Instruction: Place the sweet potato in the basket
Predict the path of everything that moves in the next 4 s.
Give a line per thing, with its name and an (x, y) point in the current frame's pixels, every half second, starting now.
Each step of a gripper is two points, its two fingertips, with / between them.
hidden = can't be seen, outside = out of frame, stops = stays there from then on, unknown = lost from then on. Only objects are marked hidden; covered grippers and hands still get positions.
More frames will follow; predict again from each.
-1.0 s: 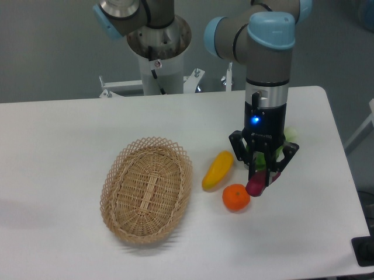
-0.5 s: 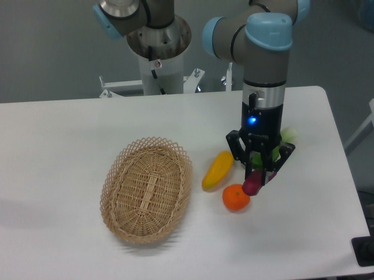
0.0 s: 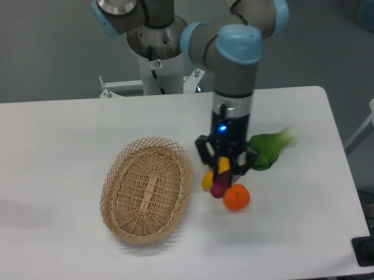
purple sweet potato: (221, 184) (168, 192) (153, 192) (152, 191) (162, 204) (165, 206) stops
gripper: (231, 183)/(221, 181) (170, 190)/(161, 188) (157, 193)/(150, 189) (155, 190)/(146, 184) (164, 196)/(141, 181) (232, 197)/(199, 189) (295, 181)/(254, 175) (321, 163)/(279, 156) (330, 151)/(289, 142)

